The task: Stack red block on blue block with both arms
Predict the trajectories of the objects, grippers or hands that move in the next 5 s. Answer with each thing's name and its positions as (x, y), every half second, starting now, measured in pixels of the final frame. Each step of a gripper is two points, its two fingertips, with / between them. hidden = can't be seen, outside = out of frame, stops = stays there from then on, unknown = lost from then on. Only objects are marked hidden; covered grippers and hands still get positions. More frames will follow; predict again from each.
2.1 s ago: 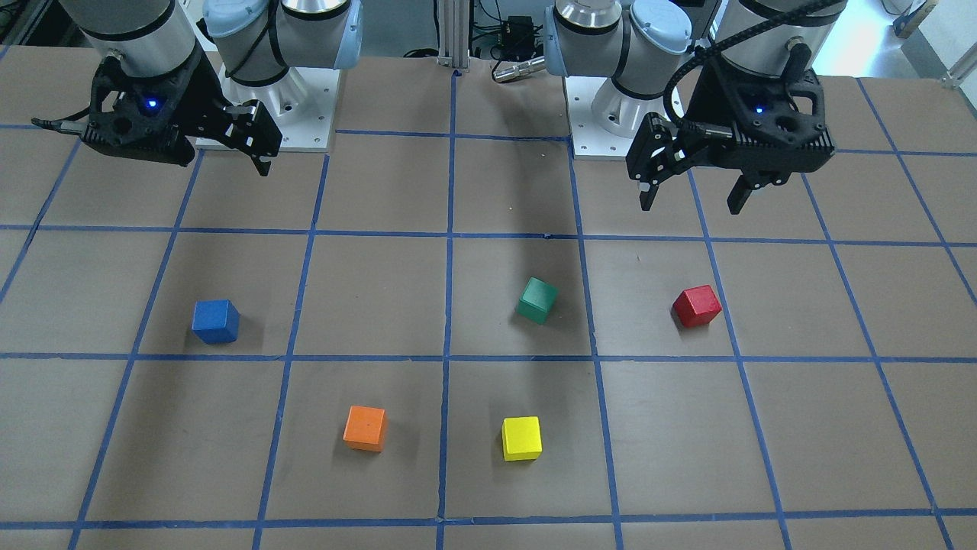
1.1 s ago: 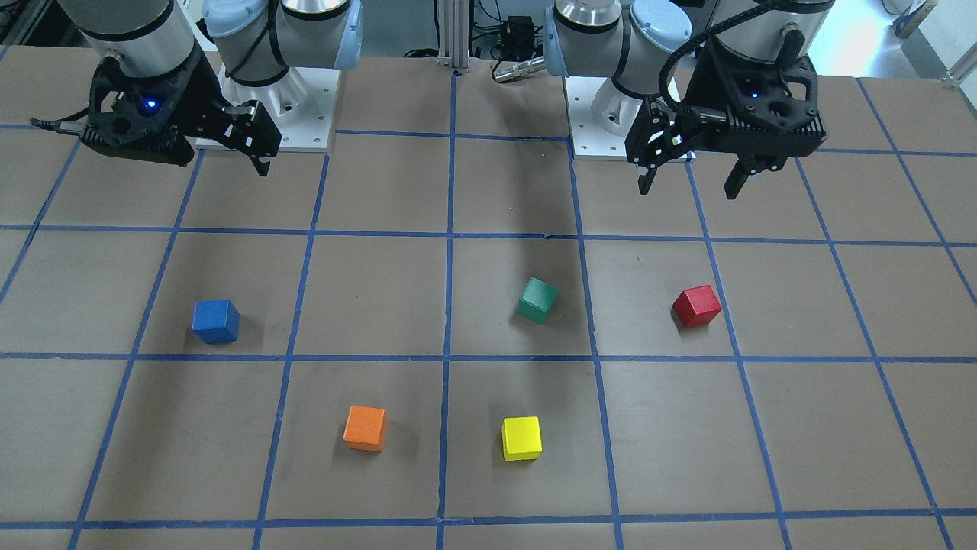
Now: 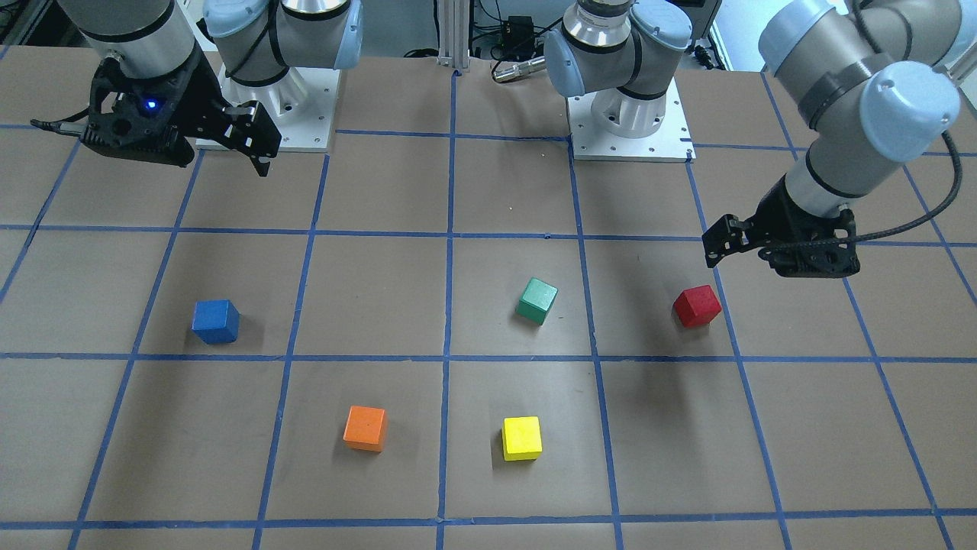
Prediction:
red block: (696, 307) (696, 307) (697, 308) (692, 312) (652, 315) (588, 326) (505, 343) (448, 355) stops
robot's left gripper: (755, 273)/(702, 273) (728, 293)/(680, 296) (714, 307)/(683, 309) (711, 313)/(681, 313) (647, 316)/(613, 315) (538, 328)/(503, 326) (485, 348)/(451, 347) (467, 356)/(434, 355) (485, 358)/(429, 355) (580, 342)/(518, 336) (674, 251)/(603, 243)
robot's right gripper: (264, 171)/(191, 163) (263, 171)/(190, 163) (263, 172)/(190, 163) (263, 172)/(190, 163) (263, 173)/(190, 164) (262, 173)/(190, 164) (263, 173)/(190, 164) (261, 176)/(189, 167) (258, 177)/(185, 167) (271, 223)/(198, 215) (363, 289)/(293, 288)

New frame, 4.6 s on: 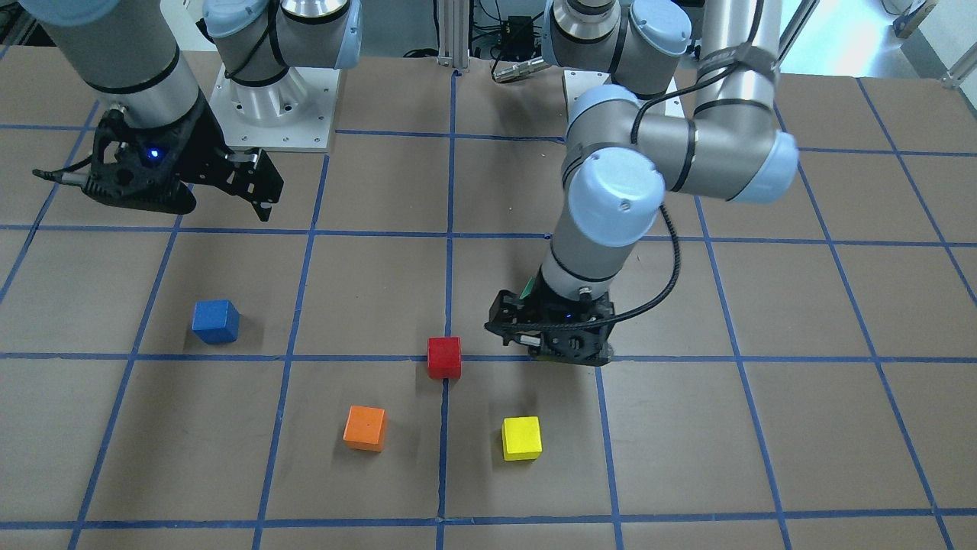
red block: (444, 357) (444, 357) (444, 357) (444, 357) (444, 357) (445, 357) (445, 357) (403, 344) (333, 322) (235, 289) (213, 288)
robot's left gripper: (601, 331)/(538, 324) (683, 235)/(610, 226) (689, 207)/(613, 200) stops
robot's right gripper: (281, 236)/(209, 229) (382, 298)/(313, 299) (437, 333)/(374, 337) (463, 341)/(405, 344) (471, 348)/(415, 352) (478, 349)/(424, 353) (466, 354)/(434, 356) (444, 345)/(409, 346) (338, 310)/(300, 306) (257, 280)/(218, 277) (217, 288)/(180, 289)

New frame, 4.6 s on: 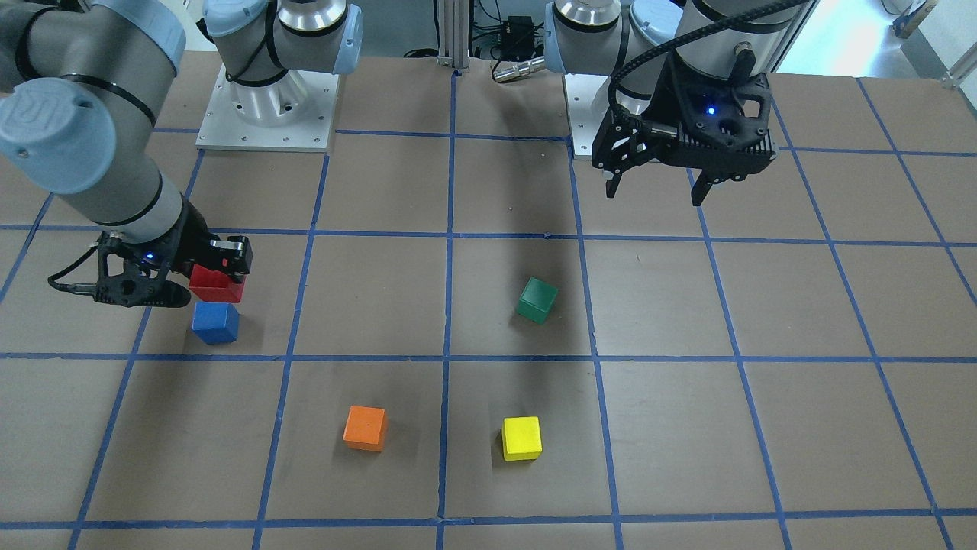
red block: (217, 283) (212, 290) (208, 297) (203, 304) stops
robot's right gripper: (244, 278)/(205, 277) (217, 292)/(181, 292) (223, 296)/(187, 297) (223, 299)/(187, 300) (223, 303)/(188, 305) (223, 303)/(188, 305) (223, 303)/(188, 305) (228, 302)/(181, 304) (218, 296)/(155, 298) (210, 250)/(139, 247) (258, 205)/(183, 202)

